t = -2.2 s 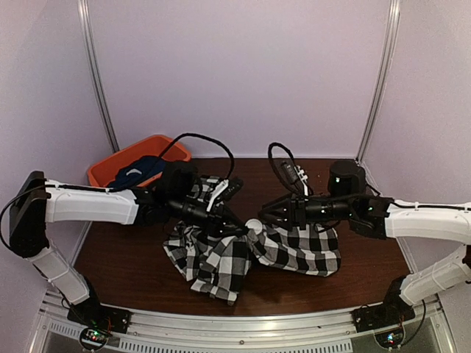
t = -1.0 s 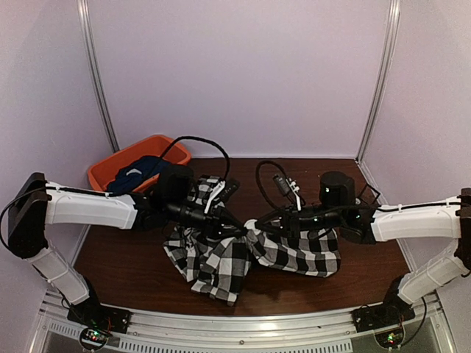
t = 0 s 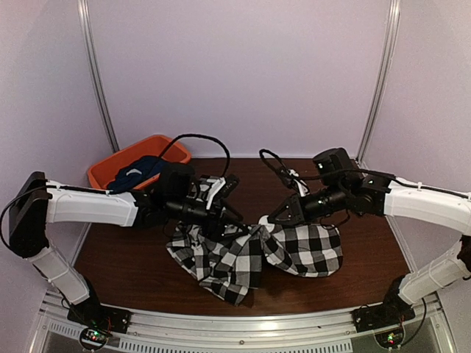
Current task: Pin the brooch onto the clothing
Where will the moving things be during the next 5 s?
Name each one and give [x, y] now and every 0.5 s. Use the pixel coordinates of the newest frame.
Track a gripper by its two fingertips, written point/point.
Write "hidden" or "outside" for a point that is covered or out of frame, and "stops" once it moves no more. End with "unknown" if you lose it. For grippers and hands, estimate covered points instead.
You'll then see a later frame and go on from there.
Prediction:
round white brooch: [266, 223] [270, 228] [269, 233] [267, 230] stops
left gripper: [243, 218]/[248, 232] [248, 220]/[256, 233] [257, 214]/[262, 229] [263, 222]/[263, 234] [263, 226]/[262, 233] stops
right gripper: [268, 218]/[269, 221] [270, 223]/[272, 226] [269, 228]/[271, 232] [268, 226]/[269, 229] [267, 223]/[267, 226] stops

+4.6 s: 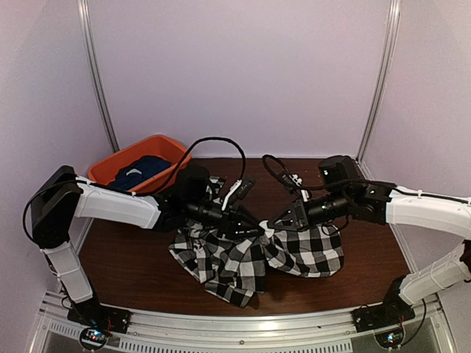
left gripper: [265, 229]/[263, 234] [262, 226]/[262, 235] [260, 223]/[258, 233] [259, 223]/[258, 233] [260, 221]/[258, 232] [259, 219]/[258, 231] [259, 219]/[258, 230] [256, 215]/[258, 228] [255, 212]/[258, 227] stops

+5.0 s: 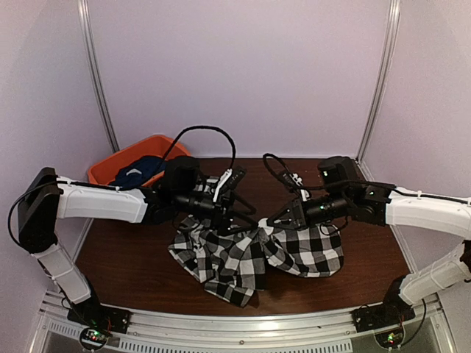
left gripper: [255, 211]/[258, 227] [252, 212]/[255, 228] [253, 215]/[255, 230] [257, 217]/[257, 227] [259, 219]/[257, 229] [259, 219]/[258, 230] [257, 219]/[258, 230] [256, 220]/[258, 230] [257, 221]/[259, 230] stops

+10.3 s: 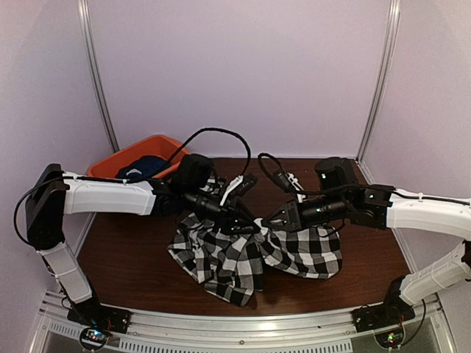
left gripper: [260, 227]/[259, 232] [258, 224]/[258, 230] [258, 223]/[258, 228] [258, 223]/[258, 227] [254, 216]/[252, 225] [255, 218]/[255, 224] [257, 218]/[257, 224] [258, 220]/[258, 225] [259, 220]/[259, 224] [254, 214]/[254, 218] [249, 208]/[248, 211]

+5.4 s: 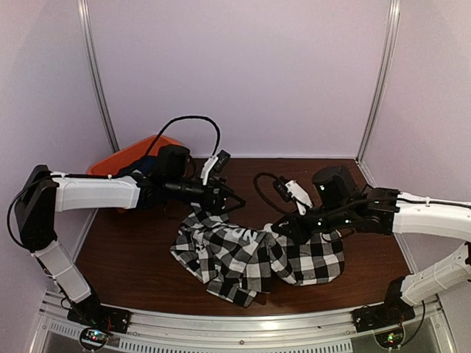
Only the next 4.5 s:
left gripper: [245, 202]/[244, 205] [236, 193]/[234, 196] [224, 207]/[222, 210] [212, 225]/[209, 231] [200, 244]/[196, 252] [201, 256]/[196, 268] [201, 255]/[196, 268] [204, 256]/[199, 268] [206, 257]/[202, 268] [201, 259]/[197, 268]
right gripper: [272, 226]/[272, 229] [260, 256]/[262, 259] [286, 227]/[298, 242] [295, 224]/[305, 243] [296, 232]/[301, 254] [297, 231]/[300, 253] [302, 229]/[302, 250] [304, 228]/[302, 248] [308, 231]/[305, 244] [310, 228]/[307, 235]

